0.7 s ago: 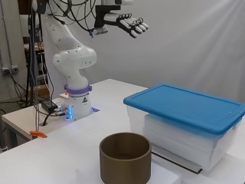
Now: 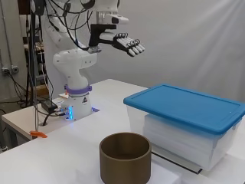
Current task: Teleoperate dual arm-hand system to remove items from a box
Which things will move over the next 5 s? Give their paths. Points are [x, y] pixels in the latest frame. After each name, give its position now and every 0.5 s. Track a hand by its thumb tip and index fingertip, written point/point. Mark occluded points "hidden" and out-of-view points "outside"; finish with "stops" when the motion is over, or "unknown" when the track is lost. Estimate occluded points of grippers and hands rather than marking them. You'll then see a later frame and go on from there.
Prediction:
blue plastic lid: [188, 107] [188, 107] [188, 107] [191, 96] hidden hidden hidden hidden hidden hidden hidden
red and white snack packet: hidden hidden hidden [177, 112] [177, 112] [177, 112] [176, 110] [174, 108] [167, 91] [156, 81] [146, 121]
five-fingered robot hand: [131, 48]/[144, 49] [134, 70]/[154, 67] [138, 91]/[163, 85] [139, 70]/[162, 66] [160, 56]/[190, 52] [178, 72]/[209, 70] [171, 92]/[191, 94] [169, 90]/[185, 93] [160, 88]/[172, 91] [150, 76]/[163, 76] [141, 111]/[160, 112]

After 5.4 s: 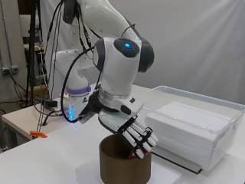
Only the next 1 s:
five-fingered robot hand: [135, 140]/[157, 141] [145, 89]/[164, 88] [155, 38]/[171, 35]

